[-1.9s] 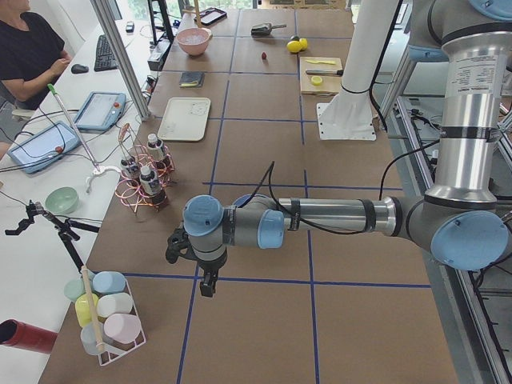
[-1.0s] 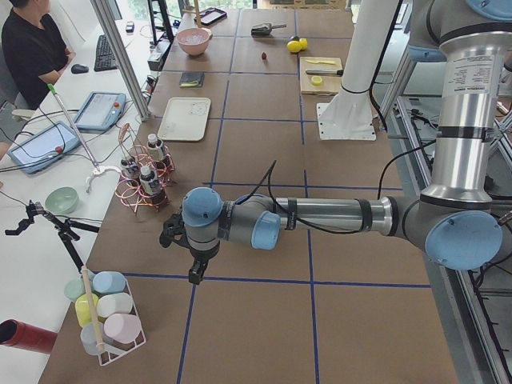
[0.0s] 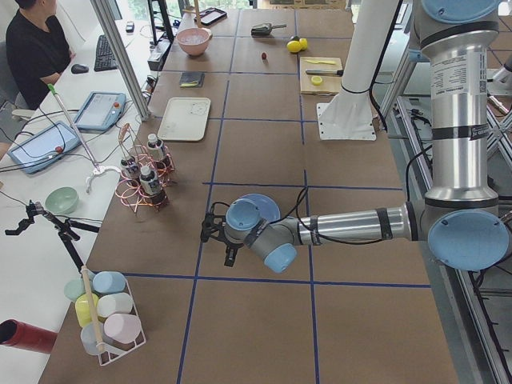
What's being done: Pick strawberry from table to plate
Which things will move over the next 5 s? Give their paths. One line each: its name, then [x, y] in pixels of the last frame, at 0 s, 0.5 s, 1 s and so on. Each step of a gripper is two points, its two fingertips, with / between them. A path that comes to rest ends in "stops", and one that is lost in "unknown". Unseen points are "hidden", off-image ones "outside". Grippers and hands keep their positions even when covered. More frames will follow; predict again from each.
blue plate: [254, 214] [254, 214] [254, 214] [254, 214] [249, 201] [241, 175] [233, 147] [239, 127] [253, 120] [262, 115] [263, 116]
robot's left gripper: [228, 260]/[233, 235] [247, 250]/[249, 227] [252, 244]/[253, 227] [253, 240]/[253, 235] [253, 236]/[253, 235] [251, 207]/[251, 206] [235, 164]/[235, 163] [250, 133]/[249, 132] [265, 128]/[265, 127] [269, 129]/[268, 126] [263, 131]/[259, 116]
robot's right gripper: [251, 6]/[250, 1] [250, 7]/[249, 2] [249, 7]/[249, 2] [250, 7]/[249, 2] [249, 7]/[249, 2] [249, 8]/[249, 3] [248, 14]/[248, 10] [247, 24]/[248, 19] [248, 31]/[250, 26] [250, 36]/[251, 30] [252, 41]/[253, 34]

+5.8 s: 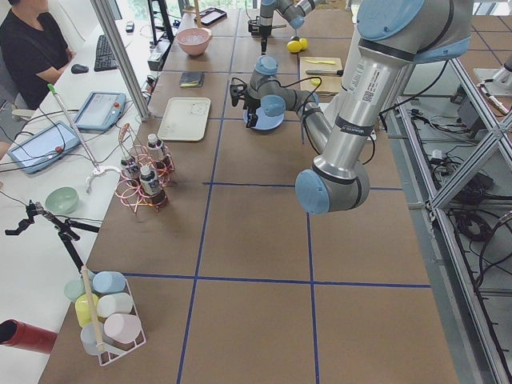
small red strawberry: [264, 56] [264, 55] [264, 55] [260, 57] [254, 61] [260, 86] [263, 104] [262, 112] [262, 118] stops
robot's left gripper: [248, 127]/[245, 111] [247, 127]/[244, 111] [246, 128]/[243, 111] [244, 129]/[242, 112] [234, 138]/[235, 122] [222, 159]/[227, 143] [209, 182]/[218, 165] [205, 189]/[215, 172] [202, 192]/[212, 174] [195, 197]/[206, 180] [187, 220]/[200, 201]
robot's right gripper: [263, 57]/[263, 50] [265, 60]/[264, 54] [264, 60]/[264, 57] [261, 59]/[261, 56] [253, 68]/[253, 66] [260, 91]/[261, 88] [264, 112]/[265, 108] [263, 119]/[264, 115] [262, 121]/[262, 115] [257, 114]/[259, 103] [251, 76]/[253, 67]

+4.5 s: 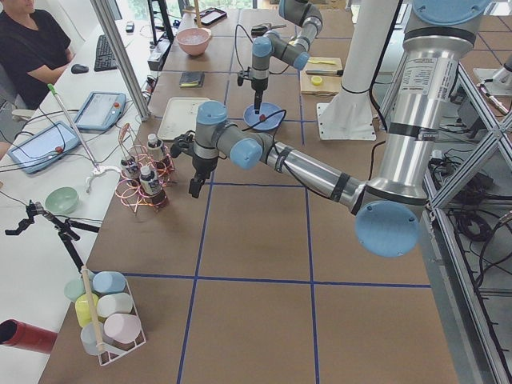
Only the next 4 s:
robot's left gripper: [195, 197]/[206, 180] [187, 221]/[200, 202] [197, 257]/[211, 233] [207, 273]/[218, 246] [212, 279]/[222, 252] [218, 284]/[227, 257] [220, 290]/[228, 261] stops
robot's right gripper: [257, 113]/[259, 102] [251, 75]/[252, 66] [245, 41]/[244, 33] [248, 16]/[245, 9] [260, 7]/[257, 1] stops

